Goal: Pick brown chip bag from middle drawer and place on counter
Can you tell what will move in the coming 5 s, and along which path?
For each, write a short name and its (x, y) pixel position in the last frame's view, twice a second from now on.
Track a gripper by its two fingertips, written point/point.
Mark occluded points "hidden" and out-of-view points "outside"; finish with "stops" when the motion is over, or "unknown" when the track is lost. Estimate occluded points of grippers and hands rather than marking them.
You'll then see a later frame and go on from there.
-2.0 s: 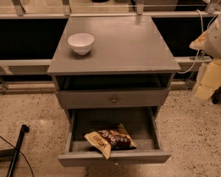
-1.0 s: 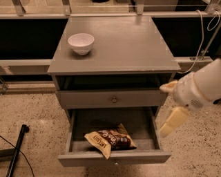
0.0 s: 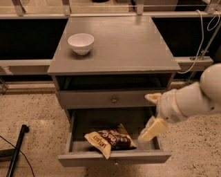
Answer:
brown chip bag: (110, 140) (110, 140) (110, 140) (110, 140) (110, 140) (110, 140) (110, 140) (109, 140) (108, 140) (106, 140) (105, 136)
robot gripper with tan fingers: (145, 96)/(139, 141) (141, 100)/(134, 142) (137, 104)/(129, 144) (134, 107)/(127, 144) (131, 110)/(127, 146) (125, 116)/(124, 149) (117, 125)/(119, 148) (115, 126)/(117, 148) (113, 128)/(114, 147) (111, 130)/(112, 146) (111, 127)/(113, 139)

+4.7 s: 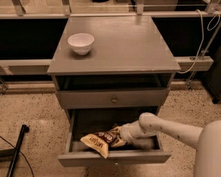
brown chip bag: (105, 140) (105, 134) (108, 125) (113, 115) (117, 105) (123, 90) (126, 77) (120, 62) (117, 50) (121, 43) (128, 41)
robot gripper with tan fingers: (110, 131)/(112, 145) (112, 125)/(114, 136) (117, 115)/(120, 126) (125, 103)/(128, 114) (133, 91)/(135, 102) (141, 74)/(143, 90) (143, 62)/(146, 77) (132, 48)/(135, 63) (127, 39)/(129, 53) (130, 34)/(130, 47) (136, 32)/(137, 46)

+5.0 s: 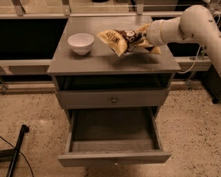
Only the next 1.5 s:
robot gripper with tan fingers: (136, 32)/(137, 46) (138, 20)/(136, 55) (142, 15)/(138, 58) (161, 15)/(155, 58)

